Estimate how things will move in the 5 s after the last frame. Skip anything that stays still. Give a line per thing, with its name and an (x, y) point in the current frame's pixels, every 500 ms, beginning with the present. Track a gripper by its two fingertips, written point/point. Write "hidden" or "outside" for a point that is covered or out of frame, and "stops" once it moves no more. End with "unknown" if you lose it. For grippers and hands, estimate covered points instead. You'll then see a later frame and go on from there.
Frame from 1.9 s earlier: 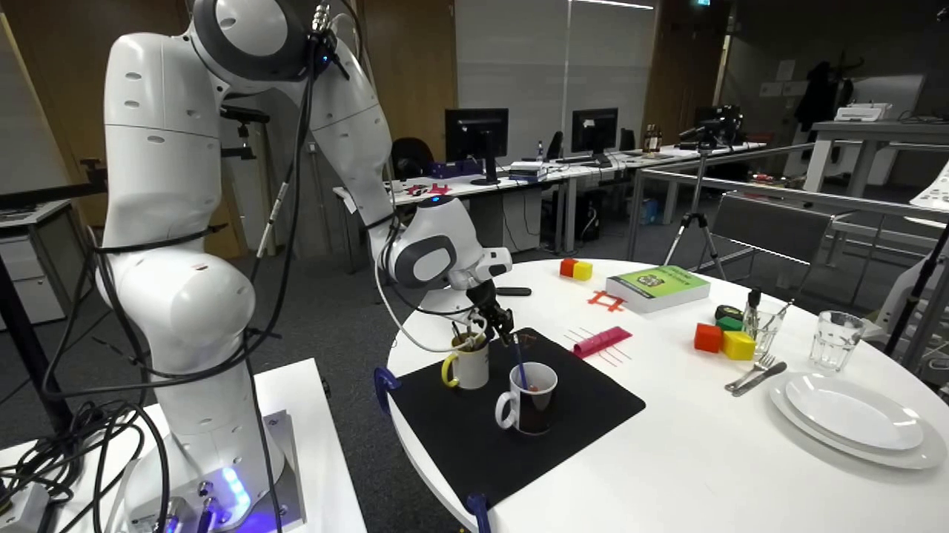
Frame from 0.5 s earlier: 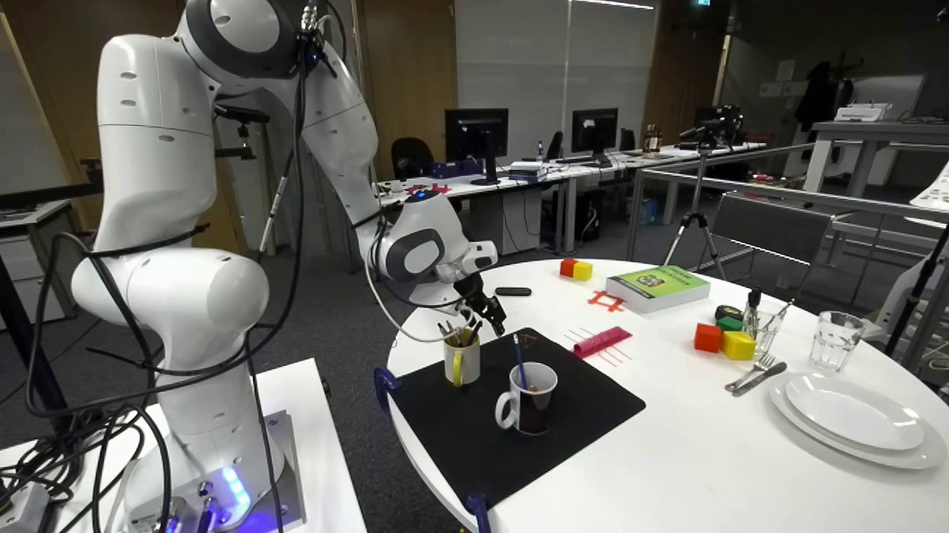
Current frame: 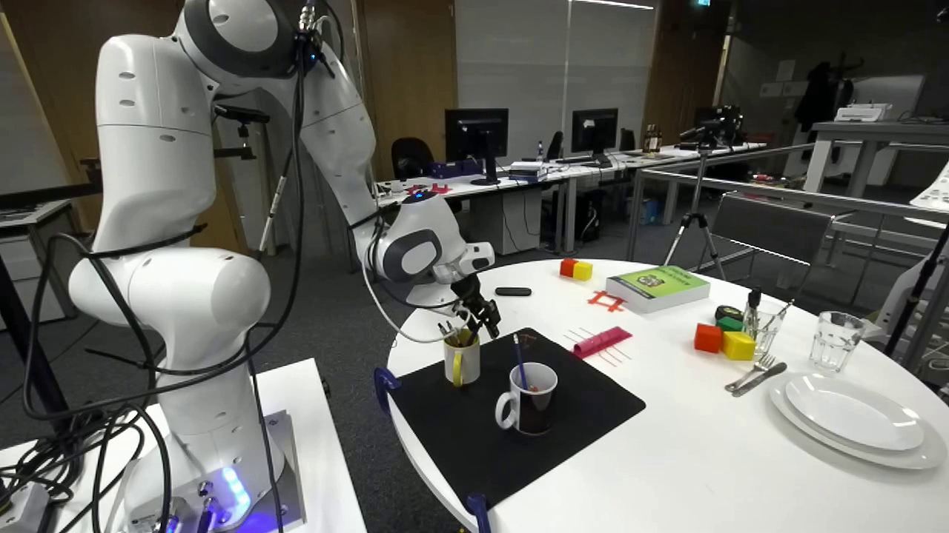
dark blue pen: (467, 345) (470, 345) (472, 343) (478, 331) (496, 316) (517, 301) (538, 286) (534, 301) (531, 316) stops
gripper: (496, 334)/(475, 328) (490, 332)/(483, 330) (489, 329)/(484, 327) (495, 314)/(490, 313) (509, 290)/(504, 288) (527, 273)/(522, 271) (554, 261)/(548, 260) (571, 271)/(565, 271) (549, 294)/(542, 292) stops

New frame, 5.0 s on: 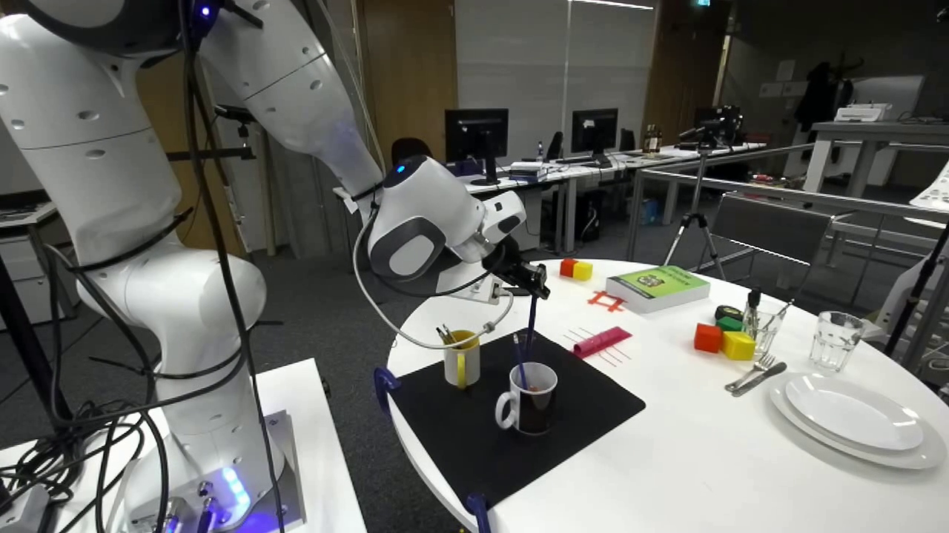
dark blue pen: (531, 323) (529, 328) (522, 344) (522, 359) (525, 368) stops
gripper: (548, 294)/(541, 293) (545, 299)/(538, 299) (537, 313)/(530, 312) (535, 332)/(528, 330) (529, 346)/(522, 343) (535, 362)/(525, 358) (547, 353)/(514, 342) (519, 322)/(481, 313) (487, 317)/(447, 311) (476, 320)/(433, 322) (462, 325)/(420, 329)

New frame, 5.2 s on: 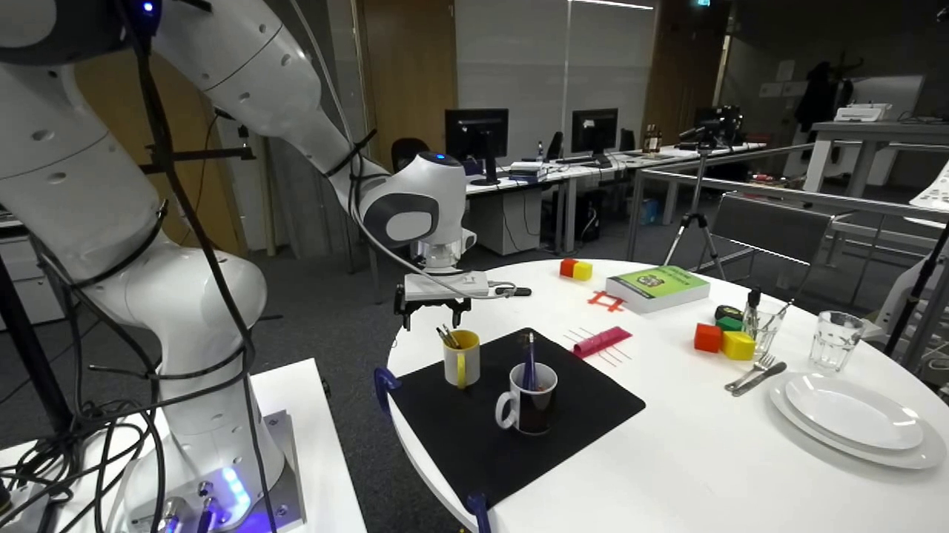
gripper: (454, 325)/(412, 329) (444, 338)/(408, 340) (440, 347)/(428, 348) (444, 343)/(443, 343) (442, 343)/(442, 343) (441, 342)/(440, 342) (442, 342)/(441, 342) (442, 344)/(442, 344) (443, 341)/(443, 341) (452, 335)/(451, 335) (456, 332)/(455, 332)

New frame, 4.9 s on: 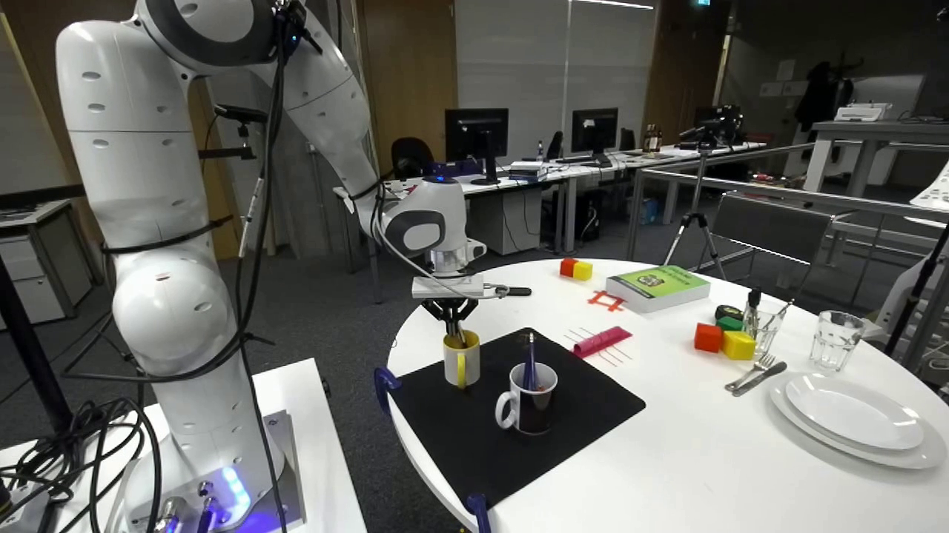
gripper: (454, 333)/(454, 333) (465, 325)/(465, 325) (484, 322)/(484, 322) (495, 316)/(495, 316) (475, 307)/(467, 308) (480, 296)/(453, 300) (475, 300)/(442, 302) (475, 306)/(443, 303) (470, 312)/(439, 307) (473, 321)/(442, 314) (473, 323)/(442, 315)

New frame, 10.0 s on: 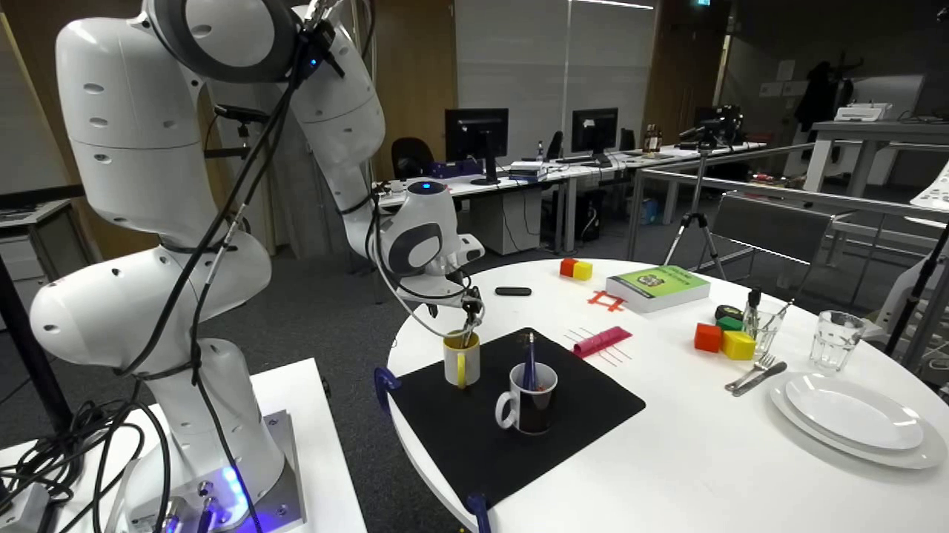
gripper: (472, 321)/(438, 315) (470, 324)/(436, 318) (472, 323)/(438, 318) (472, 322)/(438, 318) (469, 322)/(435, 319) (465, 325)/(440, 323) (457, 326)/(453, 326) (458, 327)/(458, 327) (465, 328)/(453, 327) (474, 327)/(444, 324) (473, 330)/(442, 326)

